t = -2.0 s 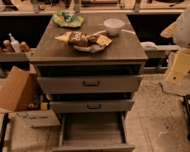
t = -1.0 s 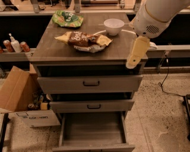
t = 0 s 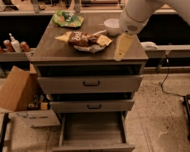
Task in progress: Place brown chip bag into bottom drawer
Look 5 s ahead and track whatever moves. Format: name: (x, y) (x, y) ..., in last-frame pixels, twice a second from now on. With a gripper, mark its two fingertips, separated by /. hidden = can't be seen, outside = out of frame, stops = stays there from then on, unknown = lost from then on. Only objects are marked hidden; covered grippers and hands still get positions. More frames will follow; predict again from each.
brown chip bag: (85, 42) (85, 42) (85, 42) (84, 41) (84, 41) (83, 41) (81, 41) (84, 42) (88, 43) (84, 54) (80, 65)
robot gripper: (118, 59)/(117, 24) (106, 53)/(107, 25) (97, 51)/(99, 26) (91, 51)/(92, 28) (87, 49)/(87, 31) (84, 47)/(83, 35) (83, 43)/(81, 35) (84, 41)/(82, 34) (88, 42)/(86, 35) (84, 53)/(83, 45) (81, 63)/(80, 56)

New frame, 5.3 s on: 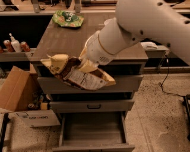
brown chip bag: (78, 73) (77, 85) (77, 88) (83, 104) (89, 120) (90, 120) (94, 123) (99, 124) (100, 125) (98, 126) (97, 128)
robot gripper: (79, 70)/(78, 62) (78, 83)/(77, 75) (78, 86)/(77, 78) (84, 103)/(83, 96) (90, 119)/(89, 113) (91, 120)/(89, 114) (94, 123)/(93, 118) (98, 124)/(97, 119) (100, 125)/(99, 120) (99, 127)/(99, 122) (98, 129)/(97, 124)

